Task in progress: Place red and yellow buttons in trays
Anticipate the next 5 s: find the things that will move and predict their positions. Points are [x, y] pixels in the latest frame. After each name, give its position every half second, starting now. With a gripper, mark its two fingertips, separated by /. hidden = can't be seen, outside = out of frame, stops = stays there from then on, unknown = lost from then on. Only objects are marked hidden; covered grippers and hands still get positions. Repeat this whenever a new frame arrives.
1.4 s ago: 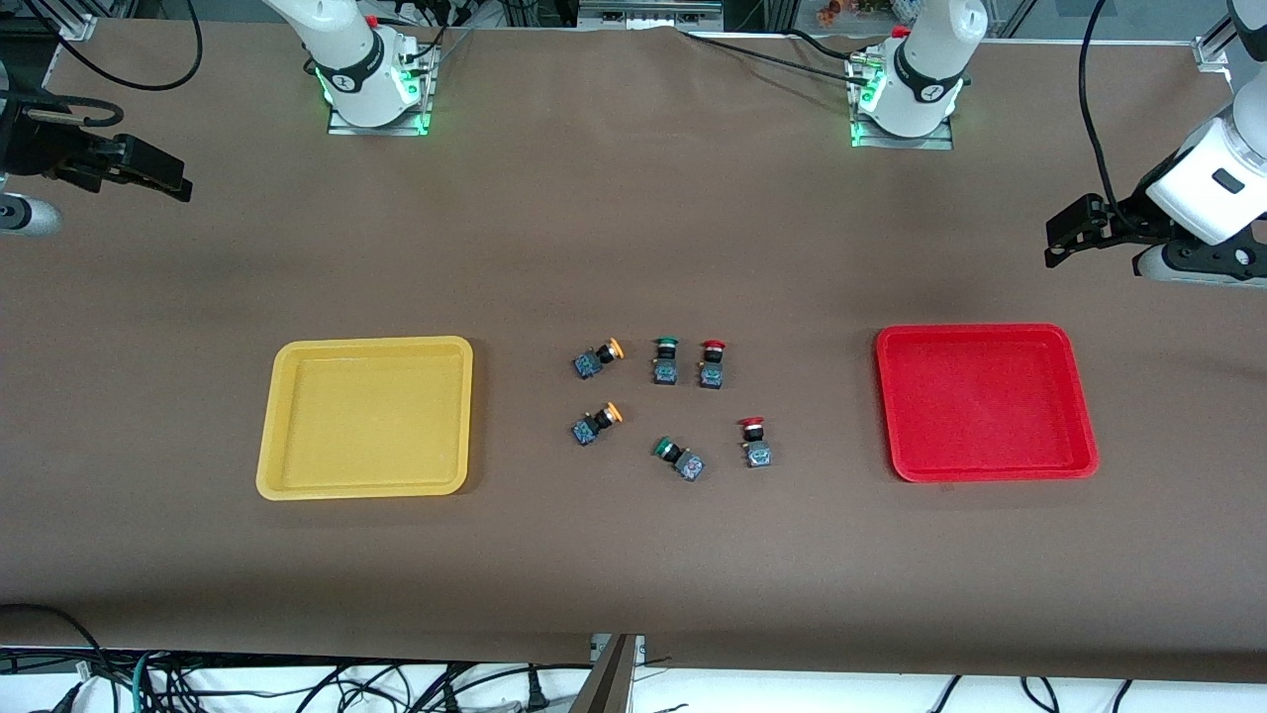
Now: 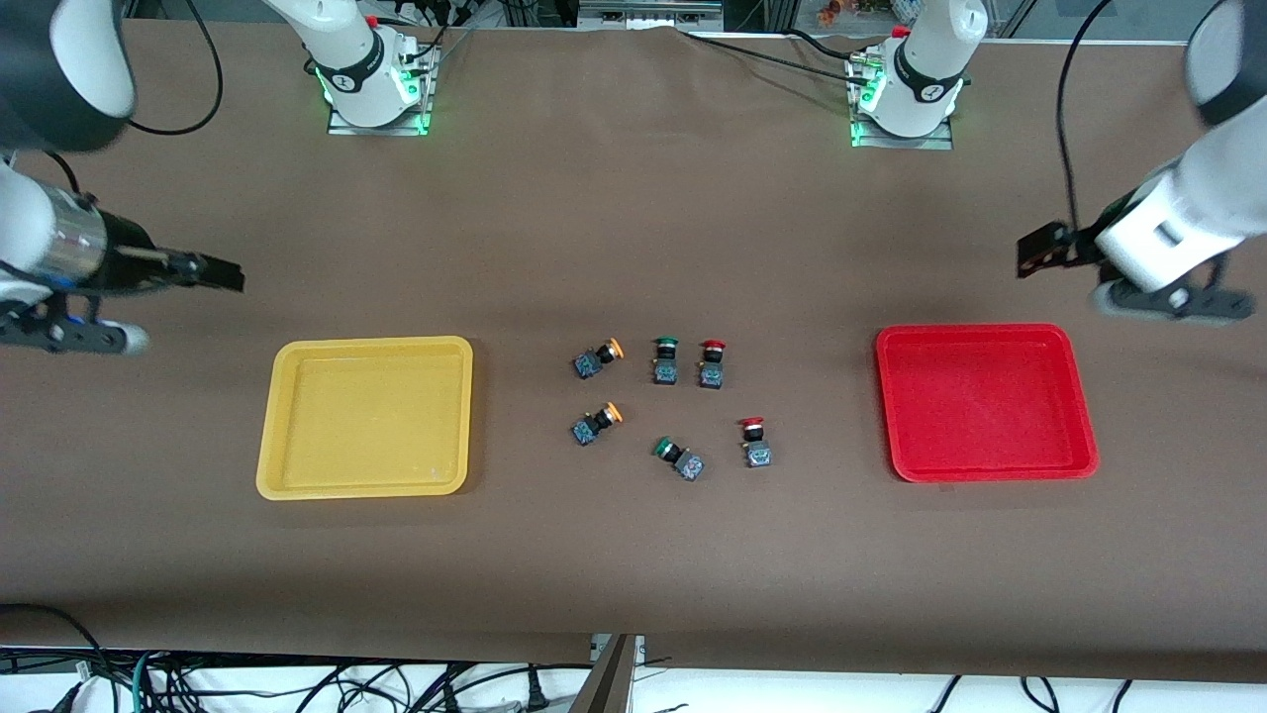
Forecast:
yellow push button: [598, 358] [598, 358] [598, 358] [598, 358] [578, 363] [481, 384] [369, 403] [337, 401] hidden [329, 400] [329, 400]
red push button: [756, 442] [756, 442] [756, 442] hidden hidden [911, 418] [966, 406] hidden [940, 404] stops
robot's left gripper: [1021, 271]/[1097, 278] [857, 390]/[920, 391] [760, 461]/[816, 457] [722, 460]/[772, 456] [737, 445]/[762, 443] [825, 437]/[851, 435] [952, 399]/[976, 404] [915, 397]/[964, 410] [754, 382]/[807, 398] [698, 363]/[748, 377] [692, 355]/[739, 369]
robot's right gripper: [164, 275]/[236, 282] [359, 358]/[417, 381] [540, 352]/[580, 387] [567, 349]/[604, 384] [584, 347]/[605, 366] [516, 370]/[536, 381] [340, 401]/[362, 407] [313, 395]/[342, 401] [380, 405]/[433, 421] [525, 405]/[563, 439] [573, 408]/[607, 444]

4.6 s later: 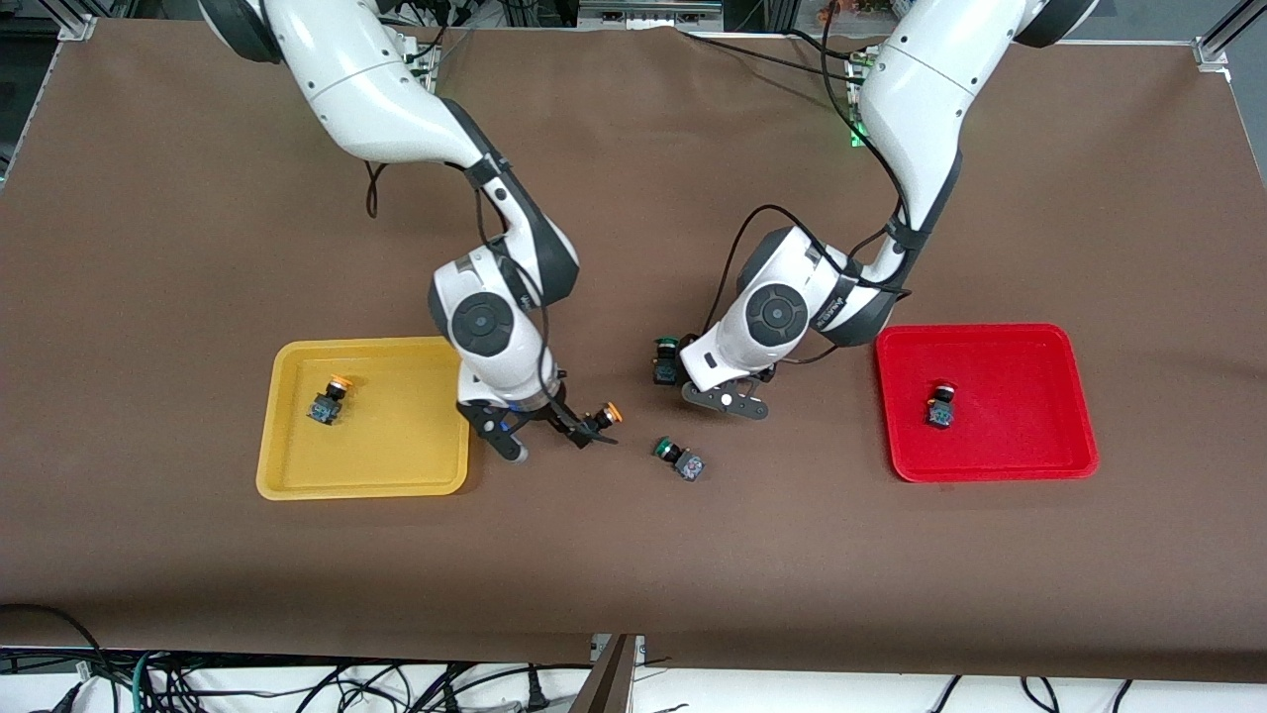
yellow push button: [596, 422] [596, 422] [535, 417] [471, 412] [422, 407] stops
red push button: hidden hidden hidden hidden [962, 368] [991, 388] stops
robot's left gripper: [691, 358]/[740, 372] [694, 355]/[732, 368] [700, 361]/[722, 368] [837, 359]/[862, 366] [977, 370]/[997, 376] [996, 384]/[1014, 390] [1002, 386]/[1055, 403] [1104, 334]/[1190, 346] [1090, 288]/[1174, 293] [1085, 261]/[1168, 264] [1082, 263]/[1166, 266]
robot's right gripper: [543, 404]/[579, 439] [572, 411]/[606, 447] [579, 426]/[594, 442] [466, 423]/[489, 433] [409, 414]/[432, 418] [376, 411]/[418, 415] [262, 351]/[329, 352] [195, 265]/[271, 267] [121, 184]/[205, 187] stops

